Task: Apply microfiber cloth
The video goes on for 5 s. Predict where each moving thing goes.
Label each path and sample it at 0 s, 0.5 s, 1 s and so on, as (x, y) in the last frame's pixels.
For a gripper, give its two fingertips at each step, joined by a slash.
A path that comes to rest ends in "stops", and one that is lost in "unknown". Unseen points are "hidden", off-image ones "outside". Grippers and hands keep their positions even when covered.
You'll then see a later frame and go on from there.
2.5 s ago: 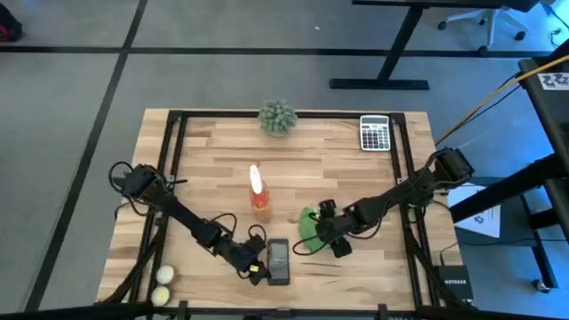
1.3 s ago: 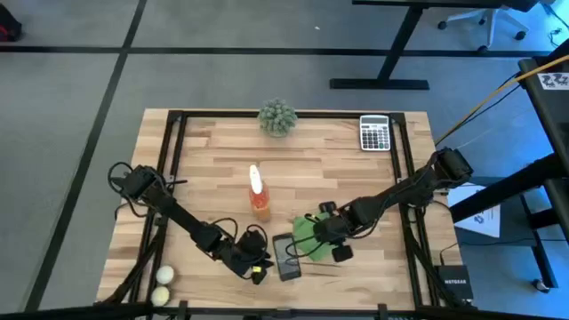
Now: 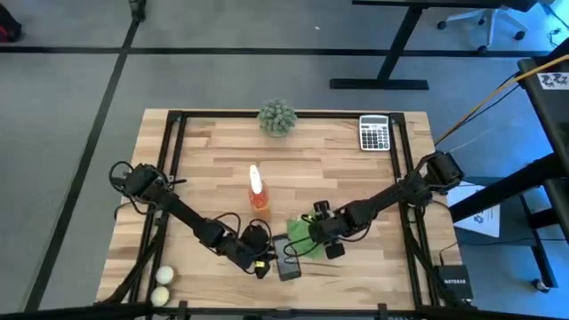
green microfiber cloth: (305, 237) (305, 243) (304, 249) (303, 253) (296, 247) (300, 222) (301, 234) (298, 240) (294, 242) stops
black smartphone: (286, 257) (290, 254) (293, 251) (297, 248) (300, 246) (302, 244) (301, 244) (299, 243) stops
left gripper: (276, 258)/(274, 251) (281, 256)/(278, 249) (285, 253)/(282, 247) (289, 253)/(286, 248) (291, 262)/(288, 256) (294, 270)/(291, 261) (296, 265)/(292, 256) stops
right gripper: (302, 218)/(304, 215) (302, 223)/(304, 220) (302, 229)/(304, 226) (301, 232)/(303, 229) (294, 227)/(296, 224) (299, 212)/(301, 210) (301, 217)/(303, 215) (298, 221)/(300, 218) (294, 223)/(296, 220) (290, 225)/(292, 222) (290, 225)/(291, 222)

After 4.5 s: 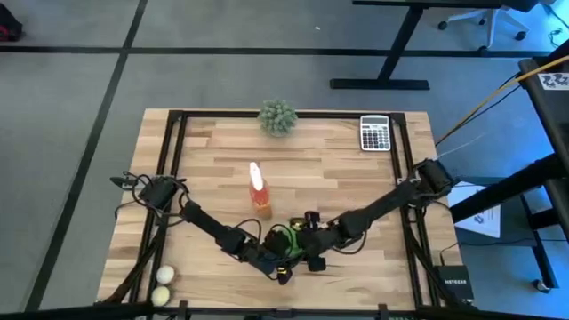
green microfiber cloth: (290, 244) (290, 243) (290, 242) (288, 236) (287, 238) (284, 239) (279, 227) (284, 234) (284, 233) (284, 233) (285, 238)
right gripper: (290, 225)/(292, 222) (290, 225)/(291, 222) (289, 224)/(291, 222) (288, 219)/(290, 216) (288, 221)/(290, 219) (284, 223)/(286, 220) (282, 209)/(284, 206) (289, 219)/(291, 217) (288, 219)/(289, 216) (288, 217)/(290, 214) (289, 223)/(291, 220)

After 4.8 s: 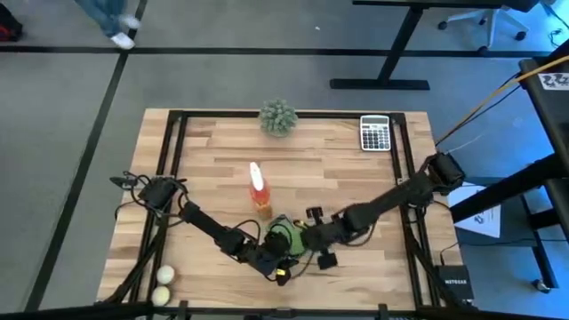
green microfiber cloth: (288, 239) (280, 236) (274, 222) (286, 241) (295, 244) (304, 256) (303, 256) (298, 244) (294, 236) (291, 228) (290, 215)
black smartphone: (288, 236) (285, 238) (285, 238) (285, 238) (288, 236) (293, 234) (297, 231) stops
left gripper: (299, 262)/(293, 253) (298, 263)/(293, 254) (300, 264)/(293, 254) (280, 253)/(276, 242) (276, 252)/(272, 241) (276, 247)/(273, 236) (282, 241)/(278, 231) (289, 241)/(284, 232) (293, 244)/(287, 234) (297, 246)/(289, 236) (298, 247)/(290, 236)
right gripper: (293, 224)/(295, 221) (283, 221)/(284, 219) (277, 202)/(279, 199) (291, 226)/(293, 223) (299, 236)/(300, 233) (305, 242)/(307, 239) (309, 244)/(311, 242) (305, 236)/(307, 233) (300, 223)/(302, 220) (294, 211)/(296, 207) (299, 195)/(301, 191)

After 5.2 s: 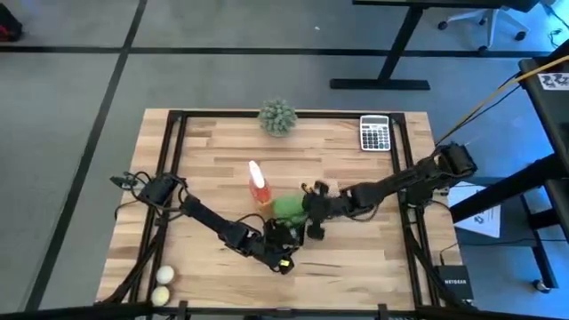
green microfiber cloth: (291, 209) (282, 221) (282, 219) (279, 217) (284, 204) (283, 219) (282, 203) (285, 222) (284, 214) (291, 219) (285, 217)
right gripper: (301, 188)/(303, 185) (292, 200)/(293, 197) (294, 195)/(296, 192) (290, 197)/(292, 194) (295, 184)/(297, 180) (287, 202)/(289, 199) (292, 186)/(294, 182) (293, 205)/(294, 202) (292, 194)/(294, 191) (299, 194)/(300, 190) (293, 193)/(295, 190)

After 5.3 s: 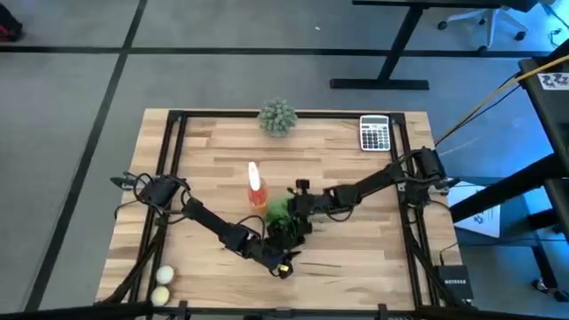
green microfiber cloth: (279, 213) (294, 210) (303, 229) (301, 228) (306, 226) (310, 235) (315, 233) (318, 260) (324, 268) (316, 228) (309, 242)
black smartphone: (289, 228) (289, 231) (288, 233) (287, 233) (289, 235) (291, 239) (297, 251) (304, 260) (300, 256) (302, 248) (304, 248)
left gripper: (300, 253)/(292, 243) (301, 265)/(298, 254) (284, 264)/(278, 252) (292, 254)/(287, 243) (284, 243)/(279, 232) (286, 236)/(282, 225) (287, 247)/(284, 237) (289, 254)/(285, 244) (287, 249)/(284, 239) (292, 254)/(288, 245) (295, 245)/(293, 237)
right gripper: (287, 191)/(289, 188) (303, 188)/(305, 185) (312, 212)/(314, 209) (312, 211)/(314, 208) (319, 209)/(320, 207) (322, 222)/(324, 218) (324, 225)/(325, 221) (328, 236)/(330, 233) (324, 248)/(325, 245) (321, 218)/(323, 214) (316, 229)/(318, 226)

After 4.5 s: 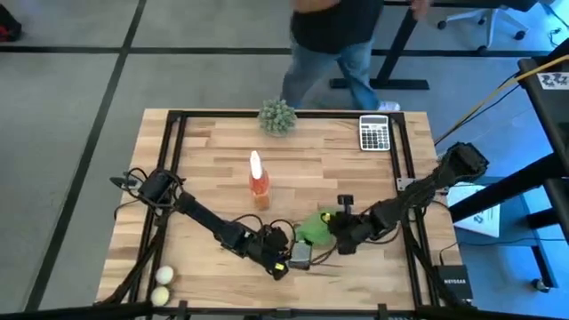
green microfiber cloth: (316, 228) (309, 242) (306, 249) (304, 251) (299, 260) (306, 255) (310, 247) (309, 247) (307, 246) (309, 268) (314, 268)
left gripper: (292, 254)/(288, 245) (295, 245)/(293, 237) (298, 241)/(296, 233) (301, 239)/(298, 231) (303, 237)/(300, 230) (300, 239)/(298, 231) (294, 241)/(291, 232) (293, 240)/(291, 231) (293, 238)/(290, 229) (297, 233)/(294, 226) (298, 232)/(295, 225)
right gripper: (321, 218)/(323, 214) (316, 229)/(318, 226) (312, 233)/(314, 230) (309, 231)/(310, 228) (307, 237)/(309, 234) (313, 236)/(314, 232) (317, 230)/(319, 227) (318, 226)/(320, 223) (319, 222)/(321, 220) (317, 241)/(318, 238) (317, 243)/(319, 240)

